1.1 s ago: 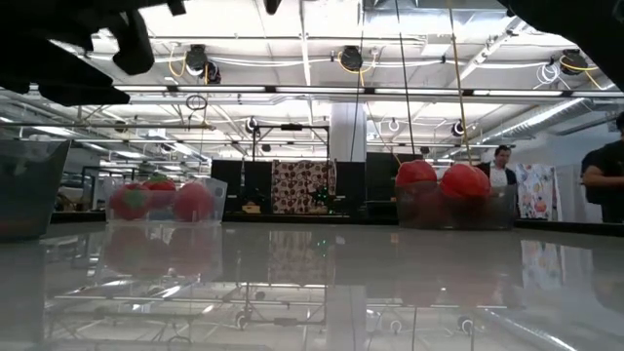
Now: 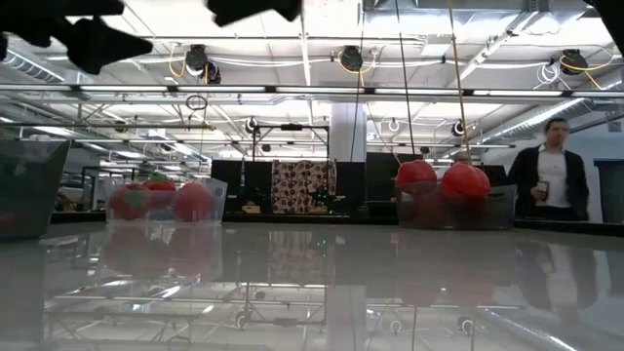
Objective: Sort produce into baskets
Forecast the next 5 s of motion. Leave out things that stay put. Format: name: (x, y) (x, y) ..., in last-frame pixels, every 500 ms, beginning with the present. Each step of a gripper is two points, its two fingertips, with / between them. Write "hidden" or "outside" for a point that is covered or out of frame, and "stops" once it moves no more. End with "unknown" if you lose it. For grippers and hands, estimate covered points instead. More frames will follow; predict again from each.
robot's left gripper: (150, 47)/(122, 10) (202, 5)/outside outside outside (180, 20)/outside (177, 72)/(166, 44) (176, 112)/(167, 84) (176, 115)/(166, 88) (177, 109)/(168, 82) (175, 119)/(170, 99) (174, 119)/(171, 109)
robot's right gripper: (200, 6)/(207, 20) (274, 39)/(277, 47) (310, 23)/(311, 31) (372, 24)/(372, 33) (420, 47)/(418, 55) (437, 83)/(434, 91) (452, 107)/(448, 116) (462, 114)/(457, 123) (476, 119)/(472, 126) (471, 121)/(469, 125) (468, 133)/(466, 134)

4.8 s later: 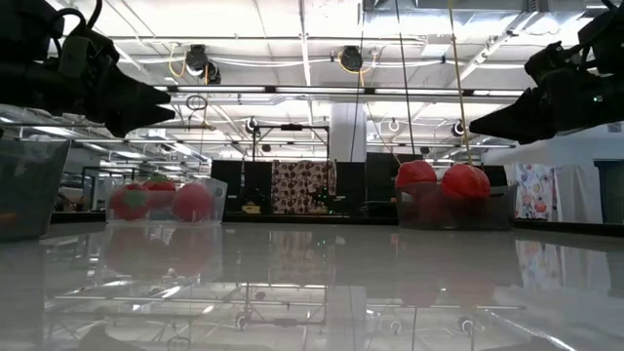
robot's left gripper: (175, 118)/(170, 104) (174, 123)/(173, 121) stops

